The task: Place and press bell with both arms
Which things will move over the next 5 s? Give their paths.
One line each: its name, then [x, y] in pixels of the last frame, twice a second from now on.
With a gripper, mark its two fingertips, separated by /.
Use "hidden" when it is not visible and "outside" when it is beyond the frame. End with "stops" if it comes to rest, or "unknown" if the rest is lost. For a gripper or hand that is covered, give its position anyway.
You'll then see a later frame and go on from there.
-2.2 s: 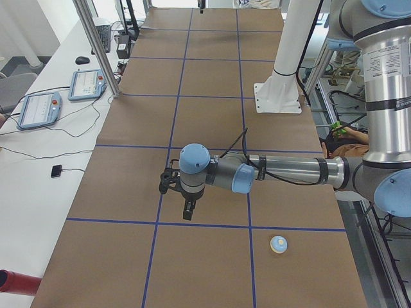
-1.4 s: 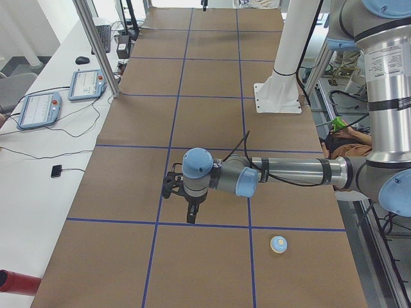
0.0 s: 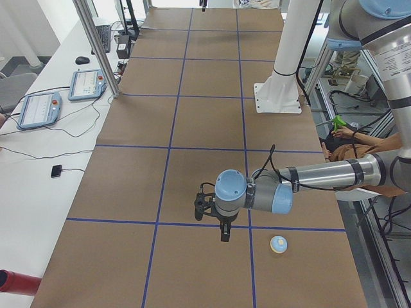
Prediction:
robot's left gripper: [224, 236]/[225, 213] [245, 246]/[245, 223] [260, 252]/[259, 229] [263, 256]/[263, 233] [265, 255]/[265, 233] [267, 249]/[267, 228] [270, 253]/[272, 232] [273, 253]/[274, 232] [275, 251]/[276, 231] [278, 254]/[278, 233] [279, 255]/[280, 234]
robot's right gripper: [204, 13]/[201, 8] [205, 15]/[203, 12] [206, 18]/[202, 14] [206, 19]/[202, 16] [206, 21]/[203, 18] stops

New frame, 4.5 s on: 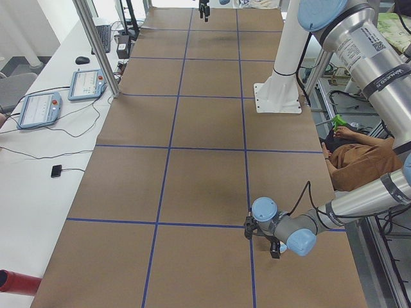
small blue and white bell: [279, 244] [279, 244] [279, 244] [279, 244] [279, 242] [277, 230] [273, 216] [253, 197] [229, 178] [212, 153] [200, 125]
robot's left gripper: [278, 254]/[278, 233] [279, 255]/[280, 234] [281, 256]/[281, 235] [280, 255]/[281, 236] [281, 248]/[281, 233] [285, 233]/[286, 218] [276, 222]/[278, 207] [254, 205]/[257, 192] [227, 185]/[231, 173] [206, 160]/[210, 149] [190, 129]/[194, 119]

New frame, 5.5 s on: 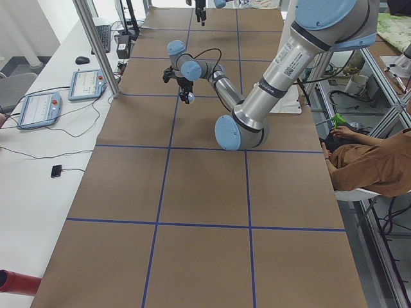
small blue and white bell: [189, 98] [191, 93] [193, 90] [194, 93] [195, 94] [195, 95] [195, 95] [195, 95] hidden hidden hidden
robot's left gripper: [188, 104]/[191, 96] [191, 92]/[192, 86] [194, 96]/[195, 90] [196, 98]/[197, 92] [196, 99]/[197, 92] [194, 98]/[195, 89] [186, 95]/[187, 85] [185, 113]/[188, 100] [183, 132]/[186, 118] [182, 139]/[185, 125] [182, 140]/[186, 126]
robot's right gripper: [204, 27]/[200, 23] [203, 27]/[199, 23] [203, 27]/[199, 23] [203, 27]/[199, 23] [203, 27]/[199, 23] [203, 27]/[199, 23] [200, 29]/[196, 25] [196, 45]/[194, 40] [200, 68]/[200, 64] [198, 83]/[198, 83] [196, 88]/[196, 88]

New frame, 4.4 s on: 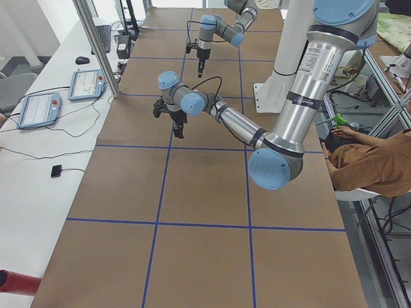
robot's left gripper: [182, 138]/[186, 124] [182, 140]/[186, 126] [182, 140]/[186, 126] [182, 140]/[186, 126] [182, 140]/[186, 126] [182, 140]/[186, 126] [180, 141]/[185, 127] [173, 159]/[180, 143] [164, 188]/[174, 170] [161, 217]/[171, 196] [170, 226]/[177, 203]
robot's right gripper: [199, 79]/[199, 79] [196, 87]/[196, 87] [195, 89]/[195, 89] [195, 90]/[195, 90] [195, 93]/[195, 93] [193, 90]/[193, 90] [193, 73]/[193, 73] [193, 45]/[193, 45] [196, 22]/[195, 17] [203, 9]/[201, 4] [203, 6]/[201, 0]

